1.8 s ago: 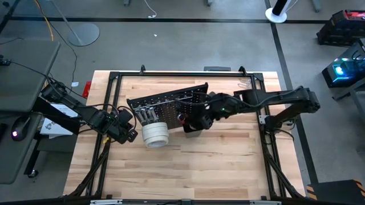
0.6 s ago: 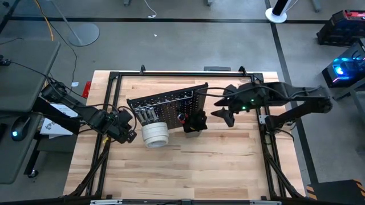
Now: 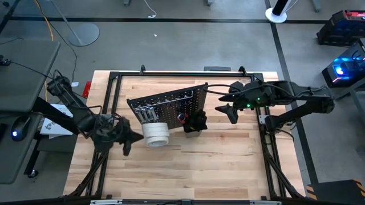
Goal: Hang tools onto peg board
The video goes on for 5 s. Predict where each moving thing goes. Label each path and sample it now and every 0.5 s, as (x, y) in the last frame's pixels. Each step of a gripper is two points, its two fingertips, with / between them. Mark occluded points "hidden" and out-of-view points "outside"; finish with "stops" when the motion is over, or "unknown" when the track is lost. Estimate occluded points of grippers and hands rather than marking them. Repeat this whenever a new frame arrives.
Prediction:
black pegboard: (169, 109) (169, 109) (173, 105) (175, 103) (177, 100) (179, 97) (179, 93) (180, 88) stops
white tape roll: (157, 141) (156, 142) (161, 135) (157, 142) (154, 148) (153, 153) (156, 154) (159, 155) stops
robot's left gripper: (144, 138)/(144, 138) (147, 131)/(147, 131) (149, 120)/(149, 120) (152, 113)/(152, 113) (153, 110)/(153, 110) (153, 106)/(153, 106) (153, 100)/(153, 100) (154, 100)/(154, 100) (145, 107)/(145, 107) (152, 154)/(152, 154) (152, 150)/(154, 155)
robot's right gripper: (215, 108)/(218, 100) (215, 107)/(218, 99) (216, 106)/(220, 98) (218, 119)/(222, 111) (206, 113)/(211, 106) (208, 99)/(214, 93) (209, 89)/(216, 84) (209, 86)/(215, 81) (213, 87)/(220, 82) (225, 89)/(231, 83) (224, 91)/(230, 86)

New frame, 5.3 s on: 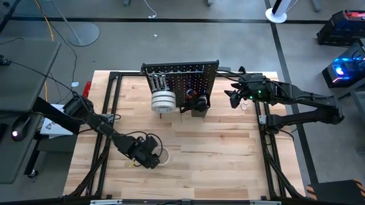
white tape roll: (161, 156) (162, 141) (163, 126) (164, 116) (163, 114) (162, 112) (163, 108) (163, 107) (163, 107) (164, 108) (166, 107)
robot's left gripper: (152, 150)/(157, 157) (154, 139)/(155, 140) (160, 111)/(160, 112) (160, 106)/(161, 107) (163, 108)/(163, 109) (157, 103)/(158, 104) (156, 97)/(159, 100) (156, 97)/(160, 103) (158, 99)/(161, 106) (159, 99)/(162, 106) (162, 101)/(165, 108)

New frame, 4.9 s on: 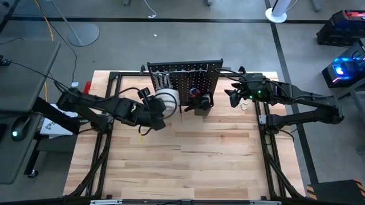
robot's left gripper: (162, 101)/(165, 107) (161, 101)/(165, 108) (159, 99)/(163, 105) (160, 98)/(163, 105) (160, 101)/(163, 108) (162, 104)/(165, 111) (154, 123)/(157, 130) (175, 129)/(176, 130) (163, 129)/(163, 129) (171, 129)/(171, 129) (181, 128)/(183, 130)
robot's right gripper: (224, 91)/(230, 85) (223, 91)/(229, 86) (197, 110)/(197, 109) (174, 113)/(174, 113) (175, 105)/(175, 105) (175, 105)/(175, 105) (182, 101)/(182, 101) (205, 96)/(205, 96) (228, 97)/(228, 97) (227, 116)/(227, 116) (227, 117)/(227, 117)

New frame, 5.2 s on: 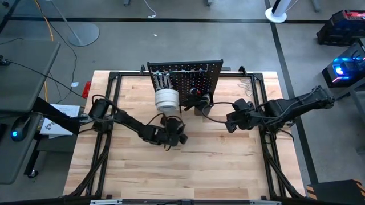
black and red screwdriver: (181, 109) (181, 109) (180, 109) (179, 110) hidden (164, 158) (175, 155) (181, 148) (185, 143) (187, 139) (195, 143)
robot's left gripper: (182, 123)/(185, 125) (181, 113)/(181, 113) (184, 113)/(184, 113) (180, 125)/(180, 125) (171, 146)/(171, 146) (166, 132)/(166, 132) (160, 127)/(160, 127) (160, 131)/(160, 131) (161, 140)/(161, 140) (162, 143)/(162, 143) (162, 148)/(162, 148)
robot's right gripper: (227, 116)/(227, 116) (227, 114)/(227, 114) (226, 113)/(226, 113) (226, 113)/(226, 113) (226, 111)/(226, 111) (226, 110)/(226, 110) (219, 120)/(219, 120) (210, 144)/(210, 144) (191, 145)/(193, 139) (193, 143)/(194, 135) (203, 144)/(203, 143)

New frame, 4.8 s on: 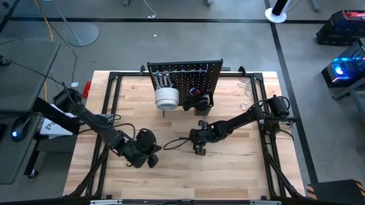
black and red screwdriver: (187, 139) (206, 149) (201, 153) (192, 153) (190, 149) (188, 144) (186, 131) (202, 116) (202, 107) (205, 102) (208, 98)
robot's left gripper: (162, 147)/(162, 147) (165, 138)/(166, 141) (188, 144)/(187, 152) (191, 152)/(192, 159) (188, 152)/(189, 158) (183, 154)/(183, 154) (189, 135)/(189, 135) (211, 125)/(211, 125) (212, 112)/(212, 112) (212, 110)/(212, 110) (213, 109)/(213, 109)
robot's right gripper: (198, 142)/(198, 141) (212, 151)/(212, 150) (212, 148)/(212, 147) (202, 151)/(202, 150) (199, 149)/(198, 148) (210, 147)/(207, 139) (224, 133)/(228, 125) (210, 113)/(213, 107) (208, 115)/(210, 109) (209, 104)/(210, 99) (201, 99)/(203, 95)

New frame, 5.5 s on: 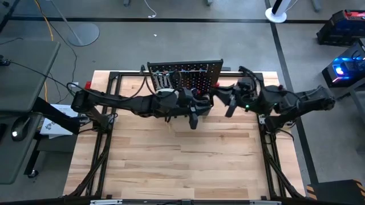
white tape roll: (167, 104) (167, 106) (167, 112) stops
black and red screwdriver: (212, 95) (218, 95) (217, 85) (214, 89) (211, 99) stops
robot's left gripper: (210, 104)/(211, 107) (188, 113)/(191, 120) (185, 113)/(189, 119) (184, 107)/(186, 113) (152, 89)/(150, 96) (137, 82)/(137, 89) (144, 106)/(145, 108) (148, 116)/(148, 116) (147, 96)/(147, 96) (157, 89)/(157, 89) (161, 94)/(161, 94)
robot's right gripper: (210, 90)/(211, 89) (217, 87)/(218, 86) (215, 81)/(216, 80) (213, 81)/(214, 80) (208, 88)/(209, 87) (205, 99)/(211, 91) (219, 101)/(224, 95) (228, 128)/(228, 128) (219, 141)/(219, 141) (217, 143)/(217, 143) (216, 143)/(216, 143)

